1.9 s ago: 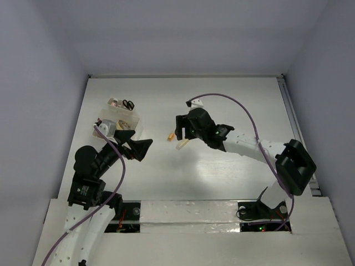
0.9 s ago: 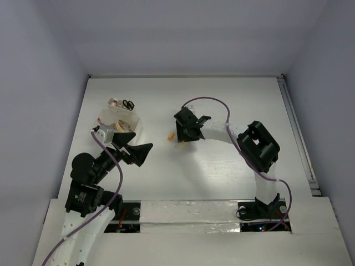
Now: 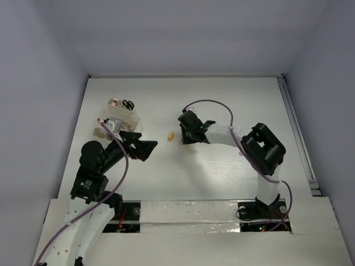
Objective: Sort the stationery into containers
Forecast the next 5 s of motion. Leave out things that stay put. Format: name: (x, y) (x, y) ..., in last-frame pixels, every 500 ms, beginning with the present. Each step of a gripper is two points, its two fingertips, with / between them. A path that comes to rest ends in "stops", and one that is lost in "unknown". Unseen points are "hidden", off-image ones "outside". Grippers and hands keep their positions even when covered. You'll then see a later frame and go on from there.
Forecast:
yellow highlighter body: (186, 145) (176, 132) (151, 134) (149, 131) (146, 130) (139, 128) (132, 126) (133, 127) (134, 127) (138, 126) (141, 130)
yellow highlighter cap: hidden (139, 157) (139, 157) (139, 157) (139, 157) (139, 157) (139, 157) hidden hidden (151, 148) (172, 112)
robot's left gripper: (142, 134)/(157, 141) (149, 136)/(160, 142) (147, 136)/(160, 140) (152, 137)/(154, 138) (151, 138)/(152, 139) (144, 129)/(145, 130) (140, 131)/(142, 132) (141, 130)/(143, 132) (142, 132)/(144, 133) (145, 131)/(147, 132) (149, 136)/(150, 136)
robot's right gripper: (184, 140)/(187, 140) (172, 123)/(175, 122) (148, 129)/(151, 128) (145, 128)/(148, 126) (163, 119)/(171, 113) (153, 146)/(158, 138) (139, 164)/(144, 152) (137, 162)/(141, 151) (136, 161)/(138, 155) (149, 160)/(151, 157) (170, 112)/(174, 111)

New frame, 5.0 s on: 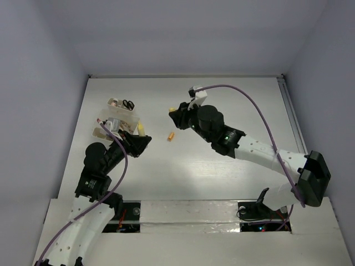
yellow highlighter body: (141, 130) (152, 131) (152, 129) (152, 128) (152, 127) (152, 127) (153, 127) (153, 127) (153, 128) (153, 129) (150, 128)
yellow highlighter cap: (172, 112) (158, 103) (150, 109) (148, 111) (148, 113) (149, 113) (151, 114) (151, 116) (151, 118) (153, 121) (149, 118)
robot's left gripper: (149, 136)/(150, 136) (159, 136)/(160, 137) (159, 134)/(161, 135) (159, 133)/(160, 134) (157, 132)/(159, 132) (159, 133)/(161, 134) (161, 132)/(163, 133) (160, 130)/(162, 131) (158, 133)/(160, 134) (156, 136)/(158, 136) (155, 136)/(157, 137)
robot's right gripper: (170, 112)/(174, 111) (155, 102)/(159, 101) (146, 107)/(150, 106) (146, 110)/(150, 109) (144, 113)/(148, 112) (147, 115)/(151, 114) (148, 114)/(151, 113) (147, 117)/(151, 116) (148, 122)/(152, 120) stops

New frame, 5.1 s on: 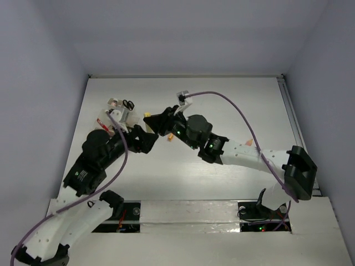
yellow highlighter body: (149, 127) (124, 126) (105, 126) hidden (126, 134) (133, 140) (137, 141) (137, 141) (138, 141) (141, 141) (143, 140)
yellow highlighter cap: (148, 117) (118, 114) (93, 115) (87, 120) hidden (124, 130) hidden hidden hidden hidden hidden
robot's left gripper: (143, 130)/(157, 135) (107, 127)/(127, 135) (107, 114)/(130, 120) (107, 111)/(130, 118) (91, 104)/(114, 100) (112, 117)/(120, 114) (123, 125)/(130, 123) (122, 126)/(130, 124) (125, 125)/(130, 124) (127, 126)/(133, 125) (131, 125)/(137, 124)
robot's right gripper: (144, 118)/(147, 117) (117, 109)/(120, 108) (91, 115)/(93, 113) (83, 121)/(85, 117) (101, 126)/(102, 122) (120, 130)/(120, 126) (123, 133)/(124, 128) (124, 133)/(125, 128) (125, 133)/(125, 129) (128, 133)/(129, 129) (131, 131)/(132, 127)

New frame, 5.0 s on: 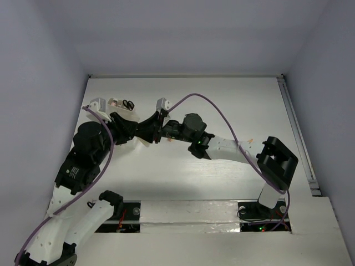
yellow highlighter body: (143, 140) (144, 140) (145, 137) hidden hidden hidden hidden hidden hidden (101, 136) (101, 136)
yellow highlighter cap: hidden (137, 129) (138, 127) hidden hidden hidden hidden hidden hidden (94, 133) (94, 133)
robot's left gripper: (131, 125)/(137, 123) (135, 123)/(138, 122) (136, 121)/(138, 120) (117, 113)/(121, 112) (81, 114)/(84, 112) (77, 111)/(80, 108) (86, 116)/(89, 114) (80, 122)/(97, 110) (93, 107)/(111, 99) (141, 127)/(155, 134) (144, 137)/(158, 149)
robot's right gripper: (131, 130)/(132, 126) (133, 128)/(134, 124) (134, 129)/(138, 120) (148, 137)/(155, 123) (158, 134)/(165, 120) (160, 134)/(167, 119) (162, 134)/(170, 119) (165, 131)/(174, 116) (203, 107)/(206, 106) (235, 128)/(249, 133) (244, 139)/(257, 147)

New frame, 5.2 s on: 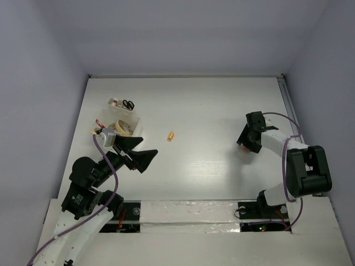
orange-pink highlighter body: (246, 147) (240, 141) (200, 123) (183, 129) (179, 129) (172, 129) (153, 127) (138, 126) (136, 127) (141, 128) (172, 135)
orange highlighter cap: (171, 136) (171, 136) (171, 136) (171, 136) hidden (171, 136) (171, 136) hidden (171, 136) (173, 134) (178, 111)
robot's left gripper: (143, 138)/(157, 149) (146, 138)/(161, 147) (167, 142)/(177, 148) (176, 140)/(186, 143) (179, 137)/(184, 138) (176, 139)/(178, 139) (153, 133)/(156, 134) (143, 135)/(145, 135) (141, 136)/(143, 136) (146, 137)/(148, 138) (178, 147)/(180, 148)
robot's right gripper: (240, 144)/(250, 149) (236, 140)/(240, 142) (197, 123)/(200, 123) (180, 128)/(183, 128) (176, 132)/(178, 131) (173, 133)/(179, 131) (177, 133)/(186, 132) (166, 137)/(177, 137) (167, 135)/(174, 136) (173, 134)/(175, 134) (177, 109)/(179, 108)

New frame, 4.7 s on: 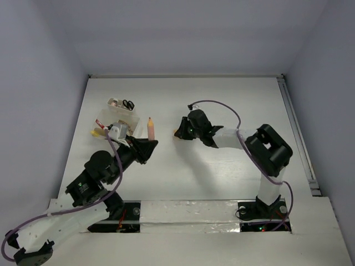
orange-pink highlighter body: (151, 130) (177, 135) (179, 131) (180, 128) (180, 128) (180, 129) (179, 128) (179, 126) (180, 126) stops
orange highlighter cap: (176, 134) (178, 107) (179, 108) (179, 109) (179, 109) (179, 108) (180, 109) (180, 108) (180, 112) stops
robot's left gripper: (156, 140)/(158, 140) (181, 143)/(182, 144) (183, 139)/(184, 141) (184, 138)/(185, 139) (184, 138)/(185, 139) (184, 139)/(185, 140) (182, 138)/(183, 139) (182, 135)/(183, 136) (183, 134)/(184, 135) (181, 135)/(183, 136) (187, 132)/(188, 134)
robot's right gripper: (175, 134)/(177, 134) (181, 104)/(182, 104) (180, 106)/(180, 105) (180, 110)/(180, 108) (180, 109)/(180, 108) (179, 109)/(179, 108) (179, 109)/(179, 108) (180, 111)/(179, 110) (179, 115)/(179, 113) stops

